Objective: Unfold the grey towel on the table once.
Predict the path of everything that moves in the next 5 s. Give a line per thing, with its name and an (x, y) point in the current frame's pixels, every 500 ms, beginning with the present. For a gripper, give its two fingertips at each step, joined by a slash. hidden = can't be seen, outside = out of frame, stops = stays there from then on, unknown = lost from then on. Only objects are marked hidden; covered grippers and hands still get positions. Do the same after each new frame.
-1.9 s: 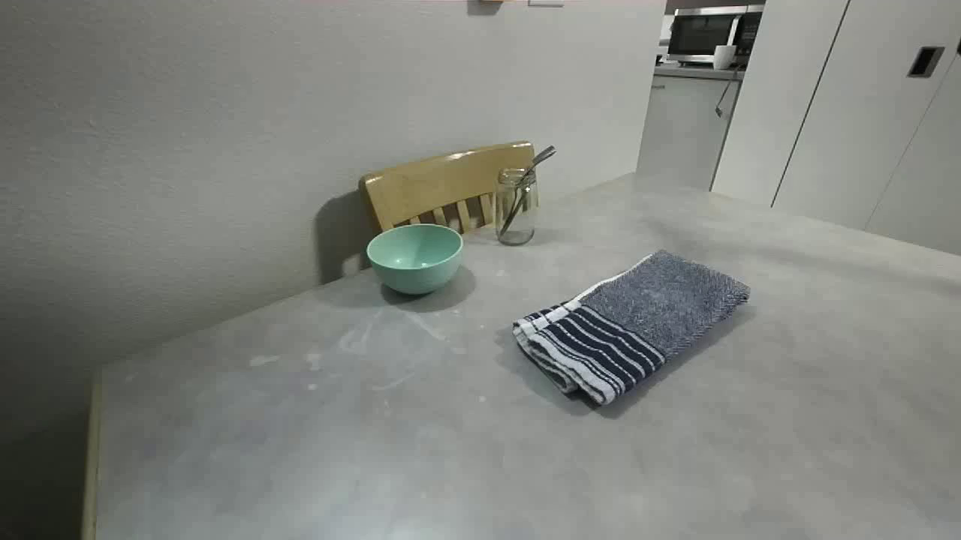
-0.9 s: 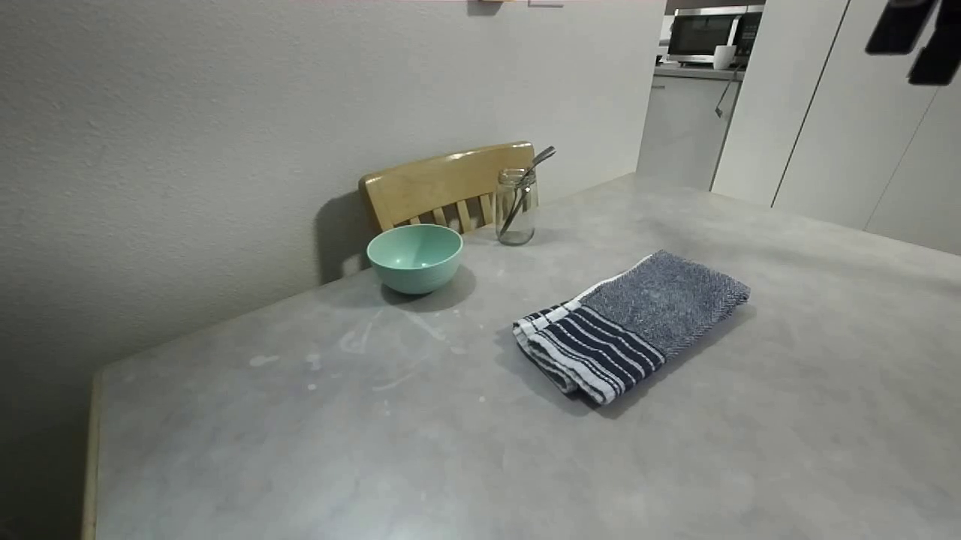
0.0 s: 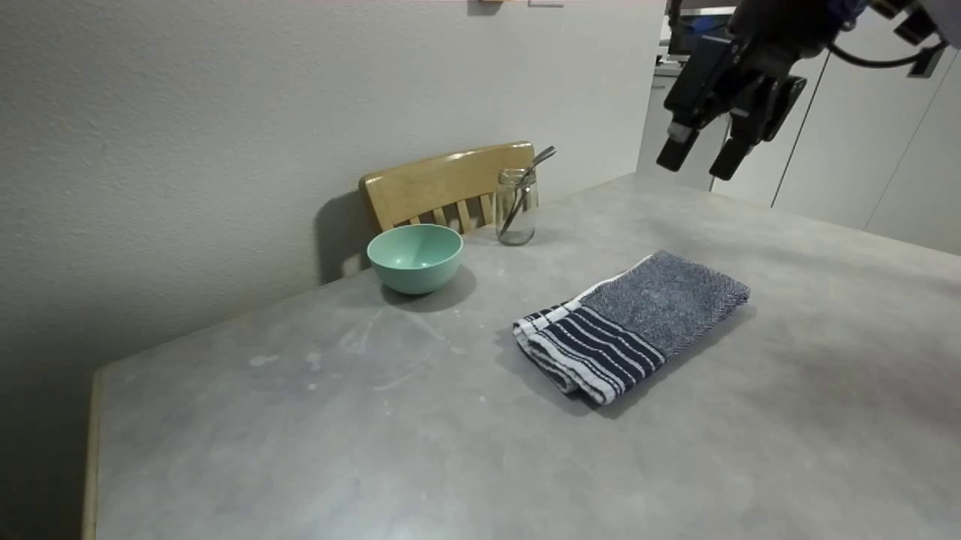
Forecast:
gripper: (714, 175)/(668, 168) (663, 216)/(617, 215) (659, 208)/(611, 214) (560, 215)/(508, 230) (526, 223)/(476, 238) (528, 263)/(474, 290) (552, 307)/(495, 340) (594, 294)/(531, 328) (606, 314)/(544, 349) (591, 316)/(530, 349) (593, 311)/(528, 341)

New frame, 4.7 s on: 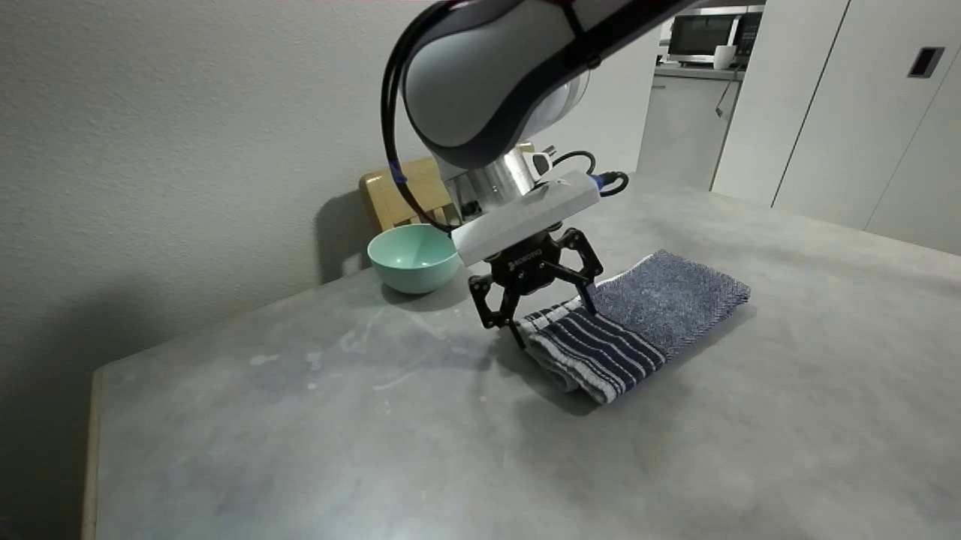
gripper: (587, 314)/(525, 345) (597, 314)/(530, 343) (595, 311)/(532, 339) (587, 306)/(527, 331) (580, 296)/(519, 320) (577, 301)/(517, 324) (577, 309)/(519, 332) (577, 300)/(519, 322) (591, 308)/(531, 335) (607, 307)/(545, 338) (611, 306)/(550, 338)

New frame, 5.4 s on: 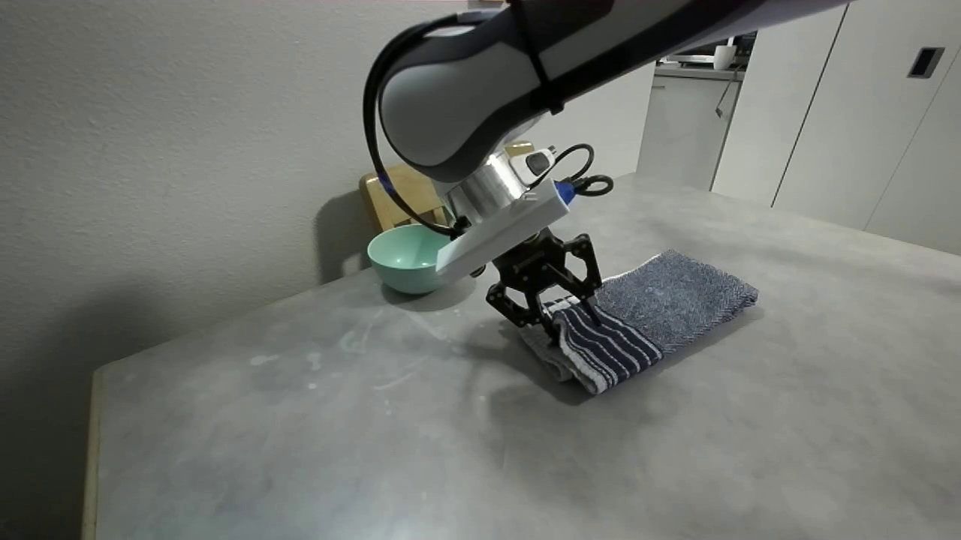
grey striped towel: (637, 318) (637, 318) (637, 318) (637, 318) (637, 318) (629, 320) (618, 322) (607, 324) (586, 323) (578, 321) (579, 314)
gripper: (596, 322)/(559, 340) (537, 344)/(534, 345) (523, 338)/(503, 346) (562, 313)/(512, 336) (581, 311)/(523, 340) (578, 325)/(549, 339) (565, 334)/(561, 336) (540, 332)/(537, 333) (513, 315)/(510, 317) (507, 291)/(505, 293) (534, 252)/(533, 252)

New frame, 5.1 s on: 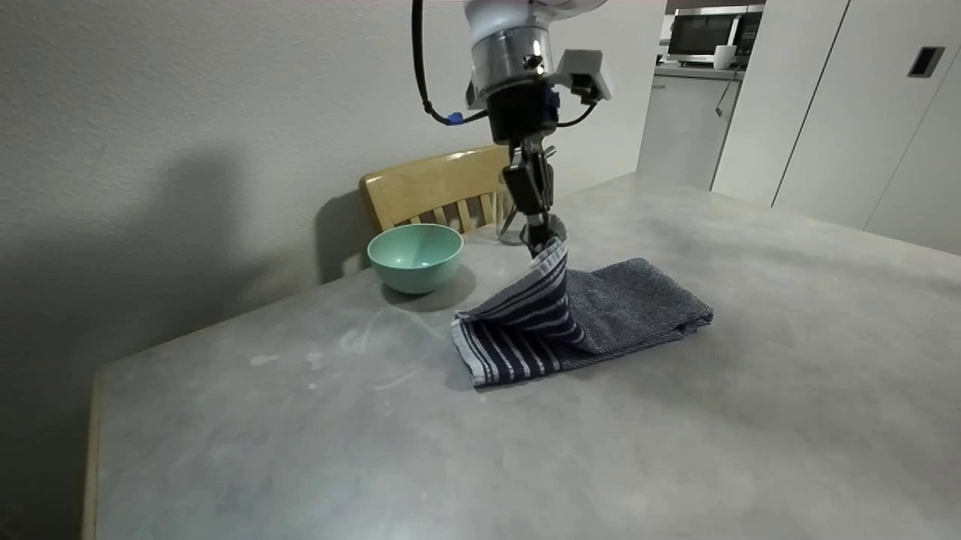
grey striped towel: (580, 314) (591, 296) (617, 283) (655, 277) (679, 281) (694, 287) (675, 306) stops
gripper: (542, 245)/(541, 246) (616, 204)/(616, 204) (682, 169)/(683, 169) (784, 156)/(786, 156) (836, 169)/(838, 169) (839, 170)/(845, 171) (821, 158)/(840, 166) (815, 160)/(822, 173) (822, 206)/(791, 220) (844, 241)/(790, 252) (849, 248)/(779, 259)

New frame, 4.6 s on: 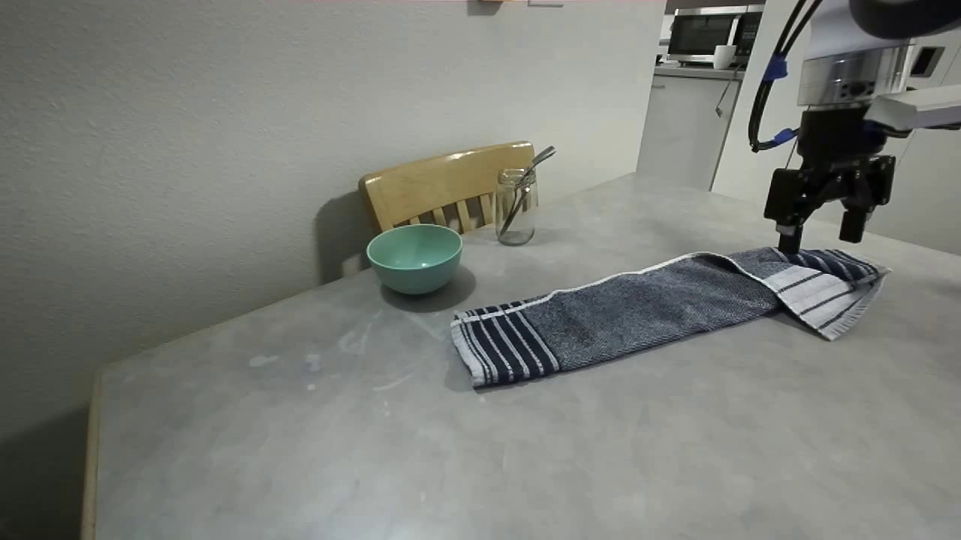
gripper: (844, 240)/(790, 252) (857, 255)/(783, 264) (920, 296)/(829, 299) (922, 303)/(831, 305) (921, 310)/(830, 313) (911, 323)/(825, 326) (894, 323)/(814, 326) (891, 325)/(810, 326) (880, 325)/(798, 323) (862, 321)/(786, 313) (845, 318)/(781, 307)

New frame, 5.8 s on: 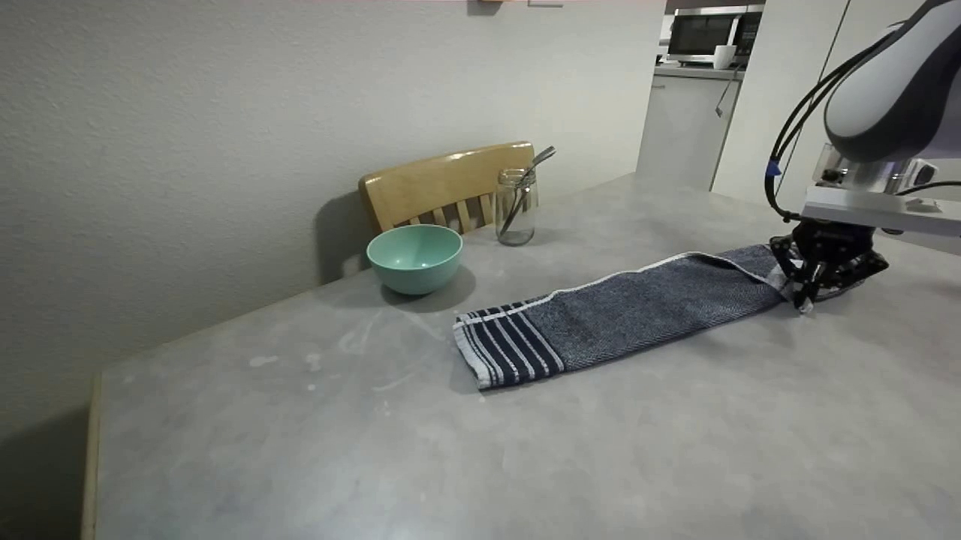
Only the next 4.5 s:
grey striped towel: (667, 309) (661, 307) (662, 306) (676, 296) stops
gripper: (804, 305)/(800, 304) (838, 285)/(834, 284) (827, 244)/(823, 243) (822, 217)/(819, 216) (830, 207)/(807, 199) (834, 202)/(784, 184) (845, 228)/(804, 214) (854, 240)/(844, 237) (856, 246)/(855, 246) (834, 245)/(833, 245)

